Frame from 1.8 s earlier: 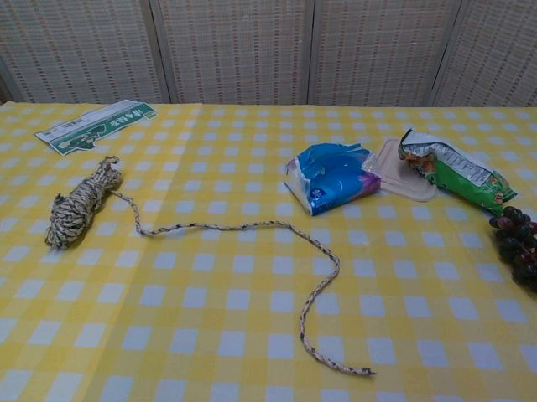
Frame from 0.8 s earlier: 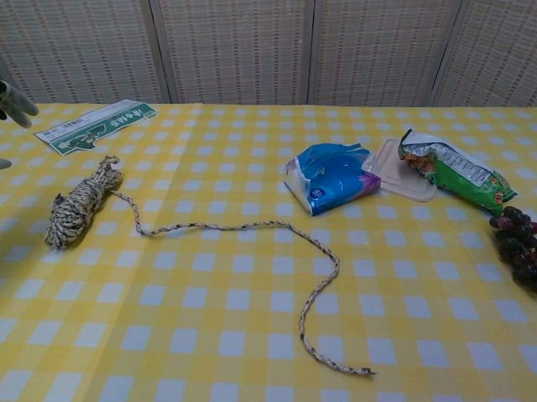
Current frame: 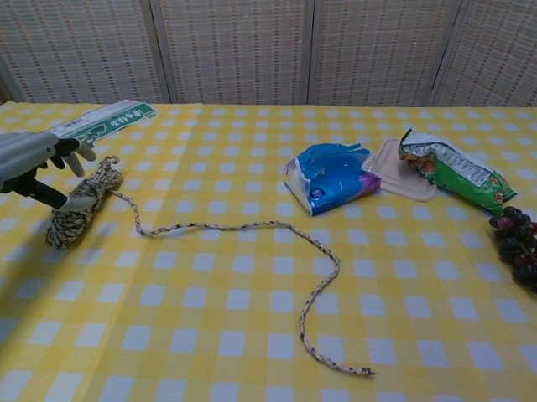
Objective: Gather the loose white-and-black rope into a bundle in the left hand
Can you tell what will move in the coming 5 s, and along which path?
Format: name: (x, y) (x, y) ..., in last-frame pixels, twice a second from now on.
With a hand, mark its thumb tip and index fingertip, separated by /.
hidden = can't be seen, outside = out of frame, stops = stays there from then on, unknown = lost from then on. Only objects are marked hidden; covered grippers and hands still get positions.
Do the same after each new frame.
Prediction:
white-and-black rope: (156, 229) (154, 228) (155, 223) (155, 222) (153, 223) (151, 223) (153, 204) (153, 180) (150, 167) stops
left robot hand: (93, 200)/(93, 157) (78, 217)/(88, 163) (65, 208)/(82, 163) (73, 209)/(77, 173) (69, 209)/(70, 178) (66, 206)/(65, 180) (77, 176)/(69, 148) (85, 143)/(73, 112) (84, 128)/(72, 94) stops
right robot hand: outside outside outside outside outside outside outside (493, 171)/(457, 155) (422, 207)/(400, 187) (356, 239)/(346, 215) (326, 253)/(321, 233)

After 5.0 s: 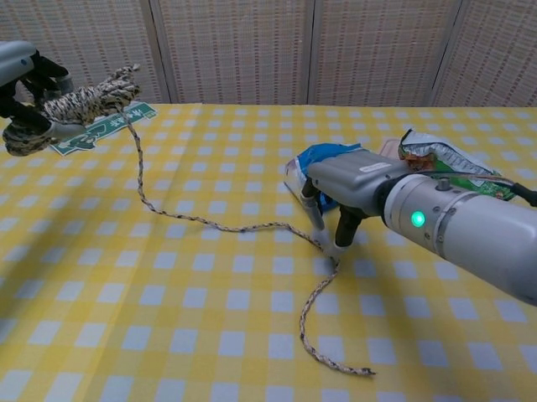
blue tissue pack: (331, 178) (331, 178) (331, 178) (331, 178) (331, 176) (330, 173) (328, 169) (325, 161) (323, 156) stops
left robot hand: (83, 129)/(69, 94) (76, 131)/(61, 95) (78, 136)/(64, 101) (78, 139)/(65, 104) (76, 140)/(62, 105) (75, 142)/(60, 107) (73, 141)/(58, 107) (68, 140)/(54, 104) (64, 142)/(50, 106) (62, 144)/(47, 109) (61, 145)/(47, 110)
right robot hand: (326, 253)/(321, 233) (323, 258)/(319, 239) (328, 247)/(328, 233) (330, 242)/(330, 231) (328, 243)/(326, 233) (332, 238)/(331, 225) (332, 228)/(332, 213) (332, 220)/(323, 201) (330, 221)/(315, 196) (322, 223)/(317, 212) (321, 224)/(318, 217)

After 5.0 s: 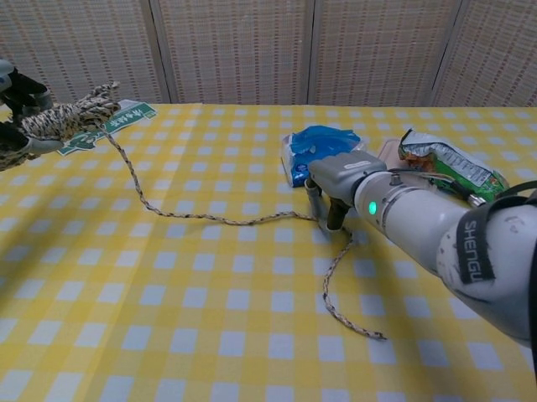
white-and-black rope: (145, 168) (145, 169) (145, 170) (145, 169) (144, 163) (143, 145) (156, 117) (191, 99) (217, 85) (194, 52) (165, 35)
left robot hand: (61, 145)/(47, 110) (61, 147)/(48, 112) (60, 148)/(47, 113) (60, 148)/(46, 113) (60, 140)/(47, 106) (73, 124)/(60, 90) (120, 112)/(111, 78) (182, 112)/(177, 74) (209, 102)/(205, 55) (195, 66)/(184, 17) (167, 23)/(151, 0)
right robot hand: (321, 224)/(318, 217) (321, 225)/(318, 217) (320, 226)/(318, 218) (319, 226)/(317, 219) (316, 215)/(315, 209) (301, 180)/(300, 174) (249, 101)/(247, 95) (200, 23)/(198, 19) (220, 8)/(219, 2) (265, 31)/(264, 22) (281, 76)/(280, 69)

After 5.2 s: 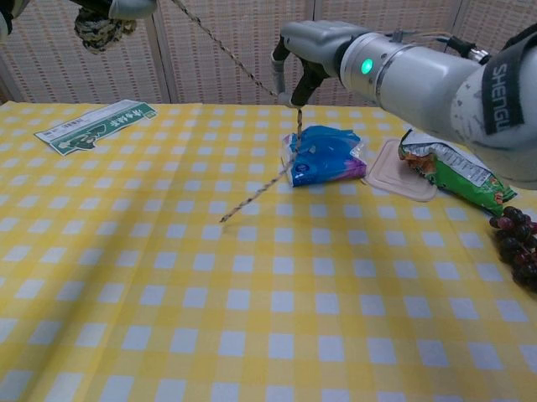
white-and-black rope: (157, 35) (142, 39) (132, 49) (129, 67) (152, 73) (181, 74) (196, 67) (185, 43) (162, 21) (143, 8) (126, 4)
left robot hand: (154, 7)/(138, 0) (128, 11)/(113, 0) (106, 27)/(91, 0) (101, 52)/(86, 16) (140, 78)/(130, 41) (178, 91)/(171, 46) (191, 94)/(185, 40) (189, 69)/(174, 17) (176, 28)/(158, 0) (158, 0)/(139, 0) outside
right robot hand: (280, 98)/(280, 91) (274, 129)/(273, 123) (254, 142)/(252, 137) (214, 109)/(211, 104) (168, 46)/(166, 40) (159, 8)/(157, 3) (200, 0)/(197, 0) (239, 17)/(236, 8) (247, 49)/(247, 41) (250, 83)/(249, 77) (247, 103)/(246, 97)

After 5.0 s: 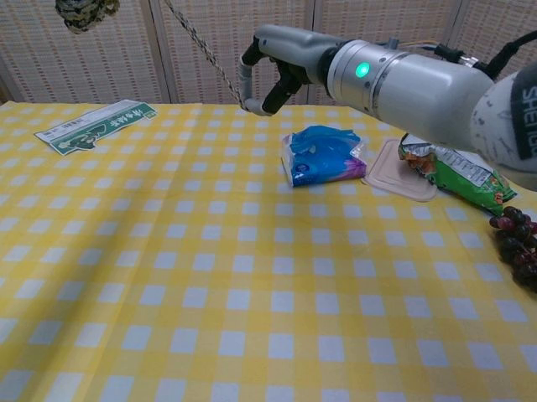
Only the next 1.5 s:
white-and-black rope: (126, 4) (113, 9) (98, 18) (92, 25)
right robot hand: (247, 103)/(246, 97) (247, 113)/(236, 85) (277, 108)/(247, 42) (311, 93)/(278, 21)

